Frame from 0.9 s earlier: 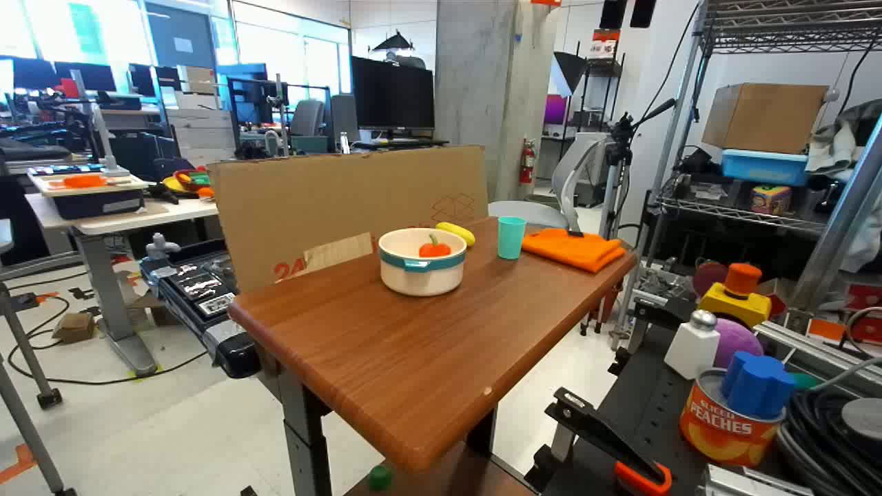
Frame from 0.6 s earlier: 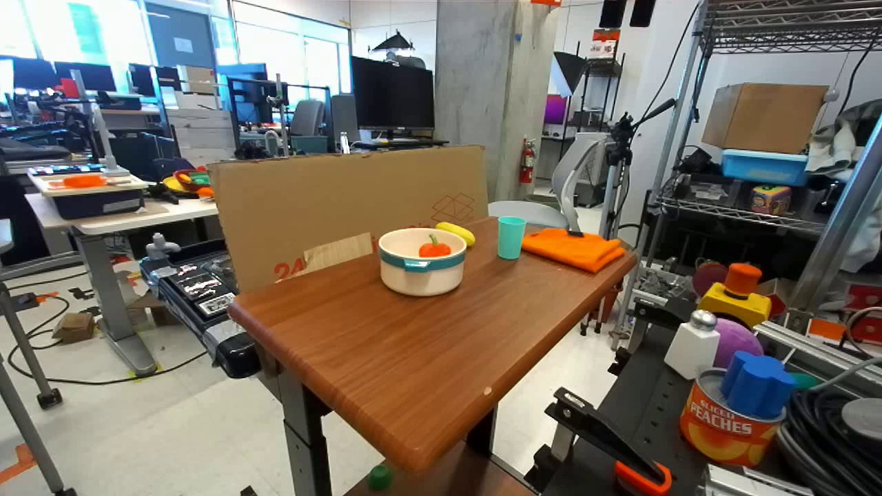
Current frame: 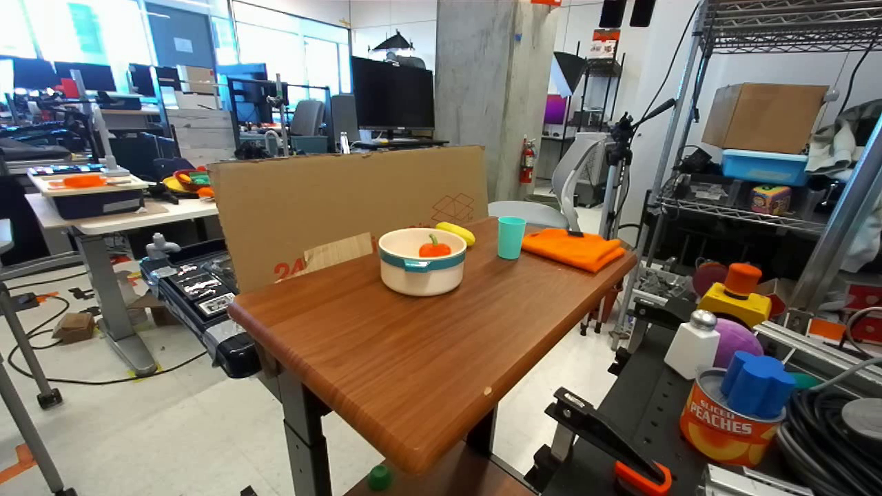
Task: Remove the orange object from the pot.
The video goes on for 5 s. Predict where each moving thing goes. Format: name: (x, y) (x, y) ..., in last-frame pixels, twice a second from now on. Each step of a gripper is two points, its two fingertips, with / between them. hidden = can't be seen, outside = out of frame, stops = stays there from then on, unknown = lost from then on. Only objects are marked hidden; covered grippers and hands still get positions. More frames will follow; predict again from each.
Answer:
orange toy bell pepper: (434, 259) (434, 259) (434, 259) (434, 259) (434, 259) (434, 259) (434, 259) (434, 259) (434, 259) (442, 248) (460, 225)
gripper: (639, 26)/(612, 28) (639, 28)/(612, 29) (581, 58)/(544, 54) (489, 107)/(442, 103) (456, 158)/(407, 160) (453, 201)/(405, 209) (452, 229)/(406, 242) (446, 238)/(401, 254) (447, 238)/(405, 256) (449, 253)/(425, 265) (450, 237)/(427, 248)

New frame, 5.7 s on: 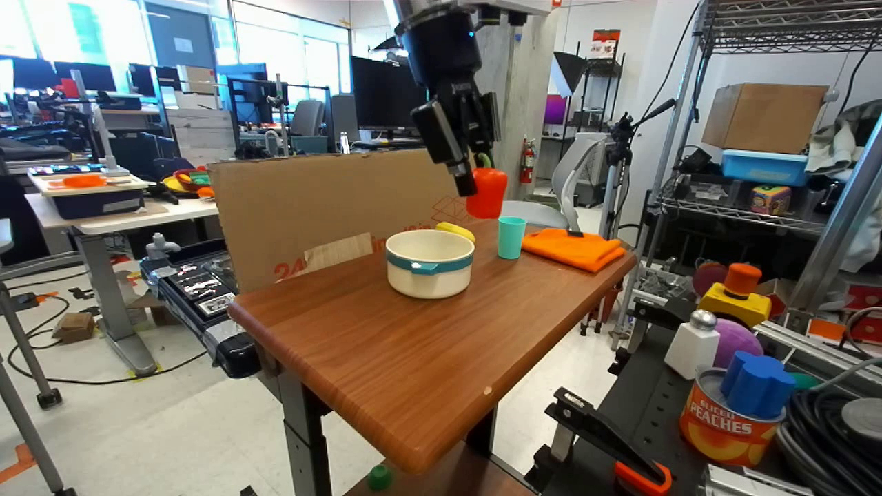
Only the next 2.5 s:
orange toy bell pepper: (485, 192) (516, 215) (540, 241) (559, 251) (564, 255) (567, 255)
gripper: (488, 181)/(470, 193) (517, 205)/(501, 217) (541, 229)/(527, 246) (559, 239)/(548, 258) (563, 243)/(554, 263) (562, 230)/(549, 263)

